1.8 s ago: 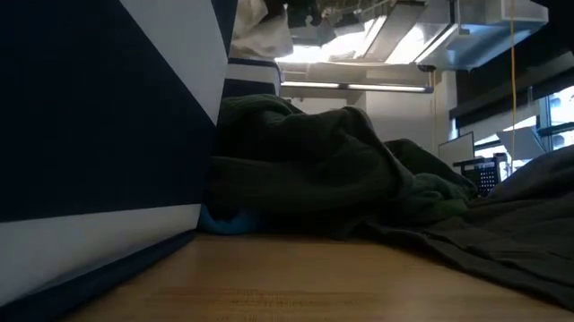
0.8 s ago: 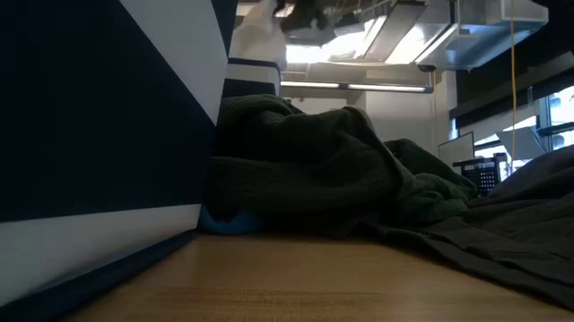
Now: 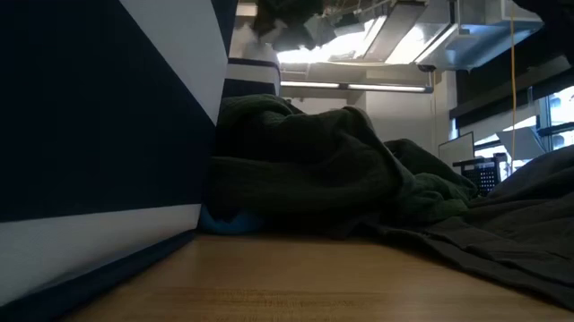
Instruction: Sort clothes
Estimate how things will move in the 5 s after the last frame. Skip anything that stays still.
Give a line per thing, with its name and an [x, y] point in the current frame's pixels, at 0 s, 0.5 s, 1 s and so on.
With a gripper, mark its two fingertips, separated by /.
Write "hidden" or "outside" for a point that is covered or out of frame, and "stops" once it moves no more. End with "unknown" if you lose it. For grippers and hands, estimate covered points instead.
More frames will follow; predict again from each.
robot's right gripper: [248, 41]/[264, 53] outside/[311, 4] outside [460, 7]/[453, 28] [472, 108]/[464, 106] [419, 156]/[418, 150] [383, 172]/[383, 177] [375, 147]/[373, 165] [399, 118]/[392, 136] [350, 141]/[358, 144] [346, 187]/[355, 182]

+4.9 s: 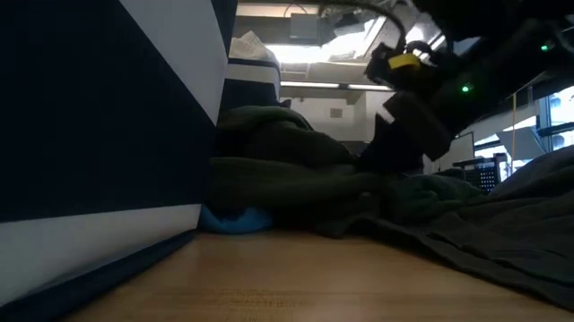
dark green garment: [323, 175] [319, 180] [333, 158] [329, 116] [306, 72] [283, 27] [265, 4] hidden [242, 4] hidden hidden
blue cloth: [247, 212] [251, 210] [252, 208] [253, 206] stops
robot's right gripper: [347, 180]/[357, 175] [366, 208]/[367, 207] [369, 135]/[370, 135] outside outside outside outside outside outside outside outside

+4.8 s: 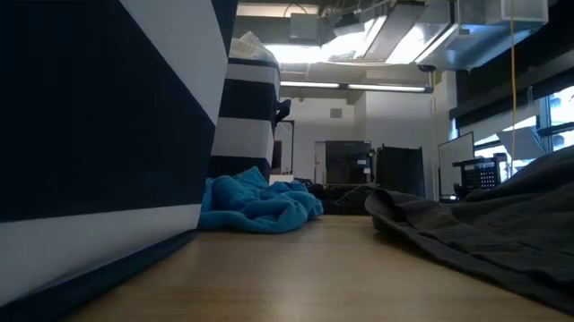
robot's right gripper: outside outside outside outside outside outside [413, 54]/[416, 58] [370, 119]/[379, 126] [335, 137]/[348, 142] [301, 170]/[324, 168] [295, 193]/[318, 183]

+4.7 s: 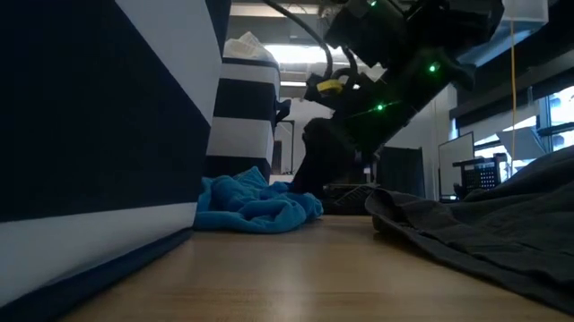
blue cloth: [257, 204] [257, 204] [254, 205] [250, 206] [251, 205] [280, 183] [319, 148] [297, 52] hidden hidden hidden
robot's right gripper: [295, 190]/[317, 181] [294, 191]/[318, 184] [278, 192]/[304, 189] [278, 228]/[305, 221] [290, 229]/[296, 227] [318, 202]/[320, 200] [336, 98]/[338, 98] [321, 10]/[323, 11] outside outside outside

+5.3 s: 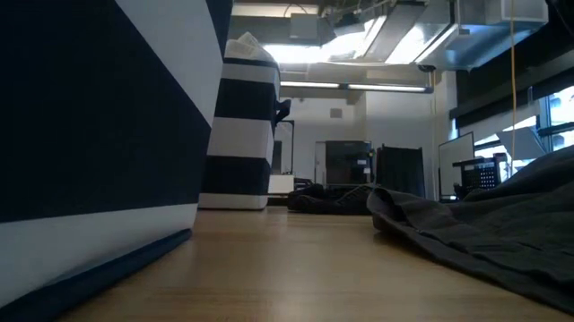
black garment: [337, 200] [337, 200] [337, 200] [337, 200] [337, 200] [337, 200] [337, 200] [345, 200] [349, 200] [341, 171] [328, 122]
robot's right gripper: outside outside outside outside [402, 80]/[410, 67] [396, 175]/[404, 162] [362, 193]/[373, 186] [373, 207]/[388, 203] [381, 221]/[386, 219] [382, 204]/[382, 204] [351, 103]/[352, 103]

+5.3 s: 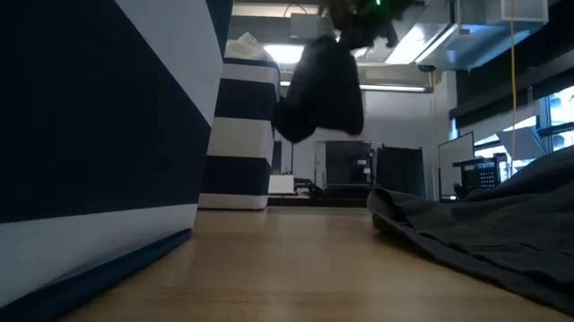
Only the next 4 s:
black garment: [321, 93] [283, 30] [240, 32] [233, 54] hidden hidden hidden hidden hidden
robot's right gripper: [335, 56]/[336, 56] outside outside [227, 17]/[230, 22] [237, 23]/[250, 36] outside outside outside outside

